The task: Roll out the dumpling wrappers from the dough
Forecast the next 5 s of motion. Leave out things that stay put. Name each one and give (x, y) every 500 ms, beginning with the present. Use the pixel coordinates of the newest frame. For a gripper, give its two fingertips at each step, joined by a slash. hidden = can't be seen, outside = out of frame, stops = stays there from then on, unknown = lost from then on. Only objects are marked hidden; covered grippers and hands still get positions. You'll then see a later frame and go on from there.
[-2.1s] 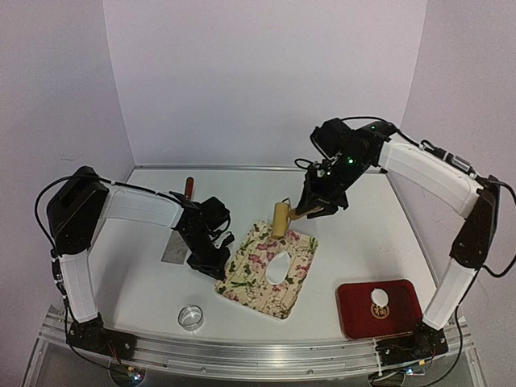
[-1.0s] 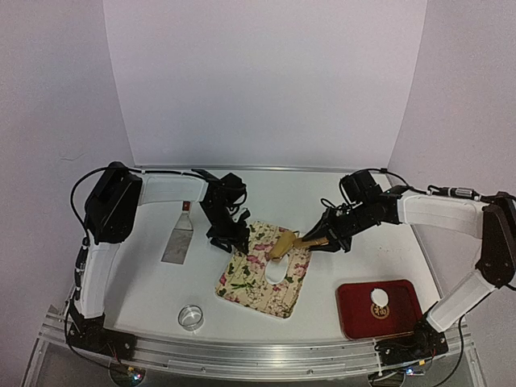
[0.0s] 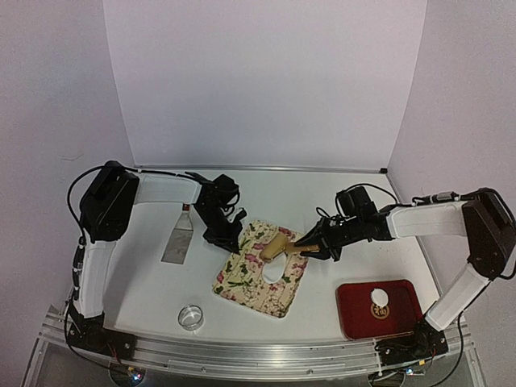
wooden dough roller: (285, 248) (296, 256) (289, 235) (292, 273) (292, 273) (294, 275) (288, 259) (296, 269) (294, 269) (296, 256) (302, 260)
oval sheet of white dough: (274, 267) (285, 277) (282, 274) (282, 274) (282, 274) (282, 275) (284, 274) stops
right gripper: (294, 245)/(301, 255) (305, 252)/(312, 261) (297, 231)/(305, 241) (301, 268)/(310, 276) (302, 269)/(311, 276) (303, 271)/(312, 278) (297, 253)/(305, 260) (304, 263)/(313, 269) (303, 262)/(312, 269) (305, 249)/(314, 256) (311, 253)/(320, 260)

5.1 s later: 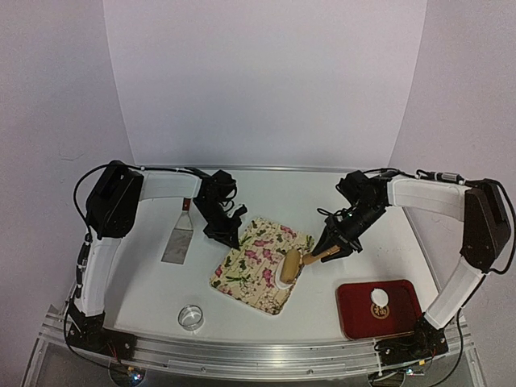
wooden dough roller: (303, 261) (301, 262) (299, 264) (301, 265) (300, 269) (304, 274) (301, 277) (298, 281) (298, 286) (293, 287) (291, 286)
oval sheet of white dough: (287, 272) (287, 272) (286, 272) (287, 272) (287, 274) (288, 278) (286, 282) (284, 286) (283, 290) (278, 292) (276, 292)
right gripper: (312, 255)/(321, 261) (311, 256)/(319, 263) (310, 258)/(318, 266) (313, 260)/(320, 268) (312, 264)/(319, 271) (315, 269)/(323, 277) (312, 272)/(320, 280) (310, 276)/(318, 284) (311, 281)/(318, 290) (306, 281)/(313, 291) (304, 279)/(311, 290)

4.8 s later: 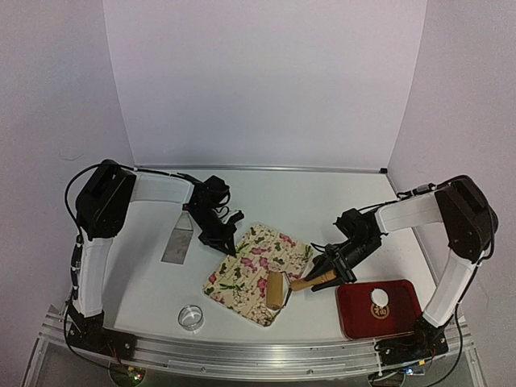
wooden dough roller: (292, 287) (290, 285) (287, 286) (278, 287) (251, 261) (265, 241) (274, 245) (279, 244) (277, 241) (272, 241) (270, 238)
floral tray: (258, 275) (257, 275) (256, 275) (256, 275) (250, 263) (248, 254) (246, 249) stops
oval sheet of white dough: (277, 292) (276, 292) (274, 292) (274, 292) (272, 277) (272, 264) (270, 253) (270, 249) stops
left gripper: (233, 256)/(236, 255) (233, 256)/(236, 255) (232, 256)/(235, 254) (232, 256)/(235, 254) (226, 248)/(229, 247) (217, 248)/(221, 246) (210, 250)/(213, 248) stops
right gripper: (305, 280)/(312, 290) (302, 278)/(310, 289) (298, 277)/(306, 288) (290, 279)/(298, 289) (256, 255)/(265, 262) (269, 236)/(279, 245) (277, 241)/(286, 251) (282, 239)/(289, 250) (282, 236)/(288, 246) (279, 235)/(285, 246) (277, 231)/(283, 242)

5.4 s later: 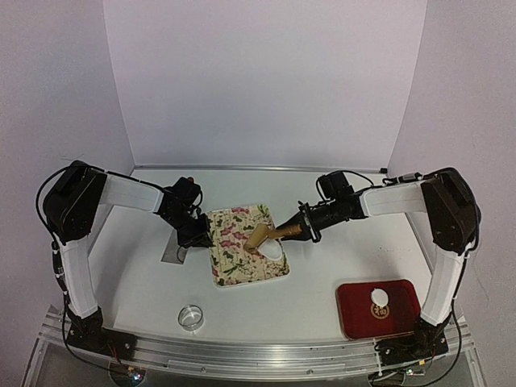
wooden dough roller: (268, 235) (268, 234) (262, 230) (265, 232) (277, 241) (275, 241) (267, 240) (263, 240) (259, 241) stops
floral tray: (247, 245) (247, 244) (246, 244) (245, 244) (244, 245) (242, 250) (238, 252) (238, 253) stops
oval sheet of white dough: (268, 246) (266, 244) (263, 242) (260, 240) (258, 240) (257, 246) (248, 246) (247, 249) (246, 252) stops
left gripper: (210, 247)/(214, 244) (210, 247)/(213, 244) (208, 247)/(211, 244) (207, 247)/(210, 244) (206, 248)/(210, 245) (205, 252)/(208, 250) (200, 254)/(203, 252) stops
right gripper: (276, 229)/(281, 239) (275, 227)/(281, 238) (273, 226)/(278, 236) (272, 224)/(276, 234) (272, 224)/(277, 234) (284, 235)/(289, 246) (277, 231)/(283, 242) (273, 232)/(279, 242) (270, 232)/(276, 242) (265, 233)/(271, 243) (266, 236)/(273, 246)

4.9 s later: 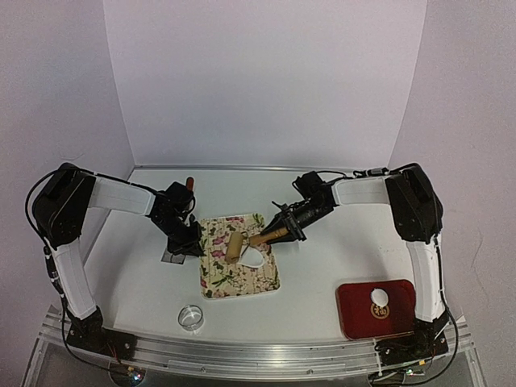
wooden dough roller: (251, 243) (271, 249) (249, 246) (264, 247) (293, 228) (328, 203) (354, 212) (351, 221) (349, 223) (347, 226) (342, 226)
left gripper: (202, 256)/(205, 254) (202, 256)/(205, 254) (202, 256)/(205, 254) (202, 254)/(205, 251) (192, 239)/(203, 233) (177, 219)/(200, 210) (164, 228)/(190, 215) (167, 245)/(192, 234) (165, 261)/(190, 252) (164, 283)/(187, 276) (168, 305)/(187, 300)
right gripper: (260, 234)/(267, 244) (280, 241)/(288, 251) (259, 238)/(266, 246) (271, 237)/(280, 245) (299, 221)/(308, 229) (335, 200)/(343, 207) (360, 209)/(367, 217) (358, 219)/(364, 227) (357, 222)/(367, 231) (361, 226)/(383, 238) (366, 218)/(391, 232)

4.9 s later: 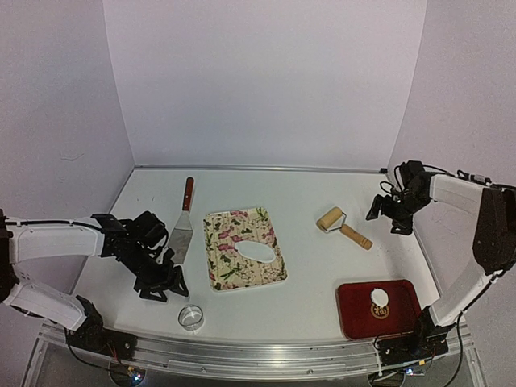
metal ring cutter: (190, 318) (190, 318) (196, 299) (215, 268) (245, 275) (258, 305) stops
left gripper: (166, 301)/(188, 295) (173, 315)/(185, 313) (184, 302)/(189, 300) (205, 270)/(208, 268) (236, 274)/(239, 273) (248, 303)/(252, 302) (227, 277)/(248, 282) (202, 254)/(227, 249) (193, 249)/(218, 243) (189, 244)/(213, 237) (189, 239)/(213, 232)
right gripper: (366, 219)/(391, 232) (367, 217)/(392, 231) (366, 213)/(388, 226) (332, 210)/(353, 219) (263, 245)/(277, 248) (291, 271)/(307, 273) (288, 283)/(306, 280) (258, 308)/(266, 309) (256, 301)/(261, 301) (261, 302)/(265, 302) (260, 303)/(264, 303)

